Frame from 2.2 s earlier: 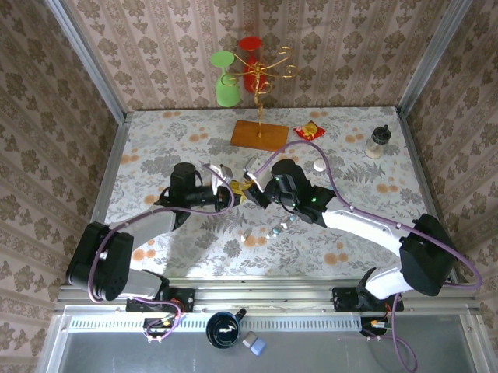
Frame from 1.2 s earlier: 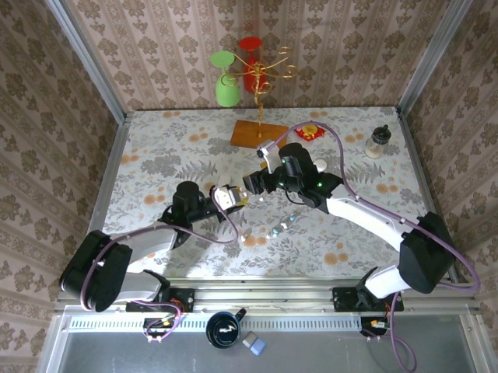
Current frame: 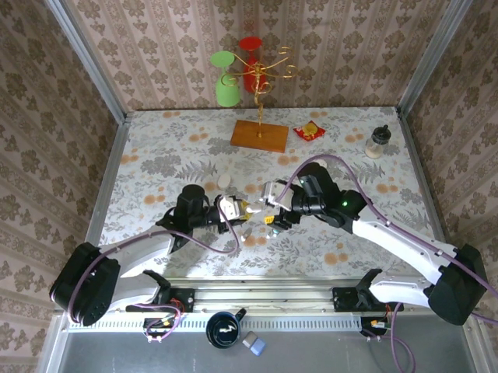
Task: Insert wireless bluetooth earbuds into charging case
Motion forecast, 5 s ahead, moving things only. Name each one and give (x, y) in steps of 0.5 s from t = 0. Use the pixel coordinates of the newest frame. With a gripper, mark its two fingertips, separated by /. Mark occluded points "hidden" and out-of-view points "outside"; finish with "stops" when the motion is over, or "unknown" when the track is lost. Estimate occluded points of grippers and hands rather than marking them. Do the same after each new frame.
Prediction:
white square charging case: (253, 208) (254, 208) (254, 207) (267, 187) hidden (256, 171) stops
white oval charging case: (224, 181) (224, 181) (224, 181) (224, 181) hidden (224, 181) hidden hidden hidden hidden (249, 187)
robot's left gripper: (250, 208)/(251, 213) (254, 209)/(255, 214) (255, 204)/(257, 217) (230, 180)/(246, 200) (211, 179)/(233, 193) (205, 175)/(229, 185) (203, 176)/(228, 184) (211, 181)/(229, 186) (219, 183)/(228, 186) (224, 180)/(231, 184) (246, 184)/(250, 191)
robot's right gripper: (264, 216)/(267, 192) (258, 218)/(257, 205) (257, 212)/(257, 206) (272, 177)/(276, 174) (255, 171)/(259, 171) (250, 172)/(256, 173) (268, 169)/(281, 171) (273, 176)/(286, 177) (273, 175)/(286, 177) (270, 170)/(283, 170) (263, 180)/(273, 182)

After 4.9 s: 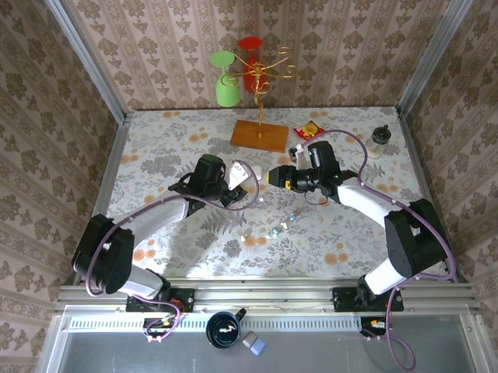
white oval charging case: (247, 187) (254, 184) (253, 184) (253, 180) (256, 167) (255, 160) (255, 159) (255, 160) (256, 161) (253, 164) (251, 168)
robot's left gripper: (241, 182)/(246, 189) (252, 187)/(255, 195) (252, 189)/(255, 197) (246, 181)/(256, 199) (236, 166)/(250, 187) (245, 156)/(255, 177) (252, 156)/(259, 174) (256, 158)/(261, 171) (257, 160)/(260, 169) (254, 165)/(257, 174) (250, 169)/(253, 177)
robot's right gripper: (266, 178)/(276, 180) (259, 182)/(266, 185) (258, 185)/(261, 186) (260, 180)/(262, 181) (263, 164)/(264, 167) (264, 158)/(263, 161) (264, 157)/(263, 161) (264, 158)/(263, 161) (264, 158)/(263, 162) (273, 149)/(272, 158) (270, 159)/(278, 158)

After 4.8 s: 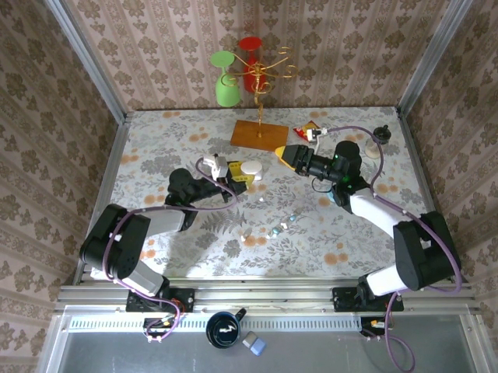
white oval charging case: (251, 167) (251, 170) (248, 171) (245, 172) (243, 170) (241, 167) (239, 166) (238, 166) (236, 166) (234, 165) (232, 164)
white earbud: (284, 225) (284, 225) (284, 225) (284, 225) (284, 225) (284, 225) (284, 225) (282, 226) (278, 225) (275, 221) (273, 219)
robot's left gripper: (251, 168)/(254, 176) (250, 171)/(252, 179) (248, 172)/(251, 181) (248, 174)/(250, 182) (248, 175)/(250, 183) (241, 171)/(244, 179) (239, 169)/(242, 177) (238, 170)/(241, 178) (238, 170)/(241, 178) (236, 170)/(239, 178) (232, 167)/(236, 175)
robot's right gripper: (276, 152)/(279, 155) (251, 177)/(263, 159) (249, 177)/(263, 157) (246, 167)/(262, 149) (248, 160)/(265, 143) (281, 177)/(302, 168) (285, 207)/(299, 209) (277, 221)/(289, 224) (265, 226)/(276, 227) (259, 218)/(270, 218) (264, 201)/(275, 200)

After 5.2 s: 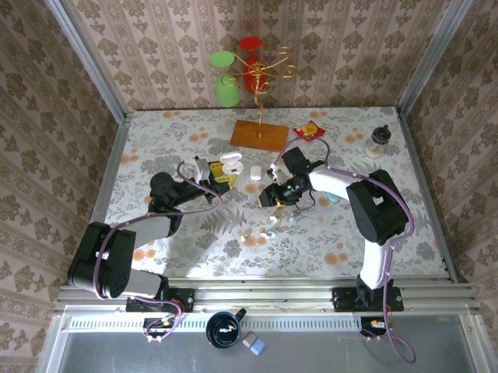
white earbud: (273, 219) (273, 219) (271, 222) (270, 225) (268, 228) (267, 227) (268, 221) (274, 218) stops
robot's right gripper: (259, 204)/(270, 202) (261, 212)/(269, 210) (266, 218)/(271, 217) (266, 219)/(271, 218) (264, 224)/(268, 223) (264, 224)/(268, 223) (266, 216)/(269, 215) (273, 208)/(278, 209) (272, 210)/(280, 210) (267, 204)/(276, 203) (269, 212)/(275, 211)

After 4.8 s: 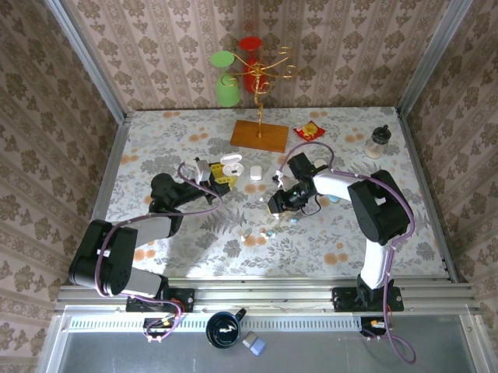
white oval charging case: (232, 165) (232, 165) (232, 165) (232, 165) (234, 167) (240, 171) (249, 176) (255, 182) (257, 182) (257, 180) (243, 171)
white earbud: (276, 215) (274, 221) (274, 221) (273, 221) hidden hidden hidden (264, 186) (259, 184) (258, 184) (245, 175)
robot's left gripper: (232, 169)/(236, 176) (232, 169)/(236, 176) (232, 169)/(236, 176) (232, 169)/(236, 176) (232, 168)/(236, 176) (239, 174)/(243, 182) (250, 181)/(252, 188) (257, 186)/(257, 194) (257, 185)/(258, 193) (257, 183)/(258, 191) (245, 176)/(248, 184)
robot's right gripper: (268, 210)/(275, 209) (269, 215)/(274, 214) (269, 216)/(273, 216) (269, 219)/(273, 218) (277, 204)/(281, 203) (289, 194)/(293, 193) (280, 185)/(283, 184) (262, 187)/(264, 185) (260, 182)/(261, 180) (260, 183)/(263, 179) (264, 183)/(275, 173)

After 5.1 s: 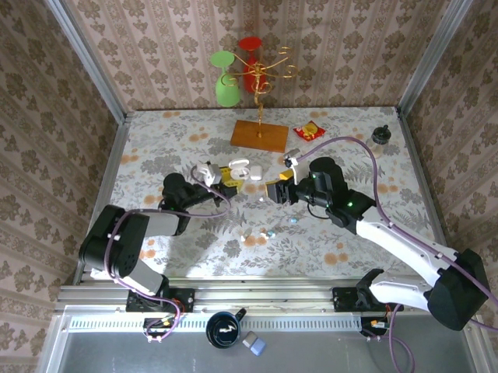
white oval charging case: (240, 169) (216, 160) (207, 158) (205, 158) (205, 158) (205, 158) (204, 159) (202, 158) (205, 160) (214, 167) (231, 178)
white earbud: (242, 173) (219, 163) (210, 161) (209, 161) (209, 161) (209, 161) (207, 162) (205, 161) (208, 163) (217, 170) (233, 181)
white earbud: (244, 237) (244, 237) (244, 237) hidden hidden (240, 245) (241, 246) (241, 249) (241, 250) (246, 237) (256, 202)
robot's left gripper: (240, 173)/(243, 180) (215, 163)/(222, 168) (206, 161)/(213, 166) (205, 161)/(212, 166) (206, 162)/(213, 166) (205, 161)/(212, 166) (204, 163)/(211, 167) (202, 161)/(209, 166) (204, 163)/(211, 168) (210, 167)/(218, 172) (233, 180)/(238, 187)
robot's right gripper: (265, 183)/(278, 174) (250, 220)/(262, 214) (231, 230)/(240, 226) (232, 242)/(241, 238) (235, 246)/(243, 242) (228, 239)/(236, 235) (231, 242)/(237, 239) (234, 246)/(239, 243) (237, 247)/(240, 245) (243, 234)/(246, 232) (252, 191)/(256, 190)

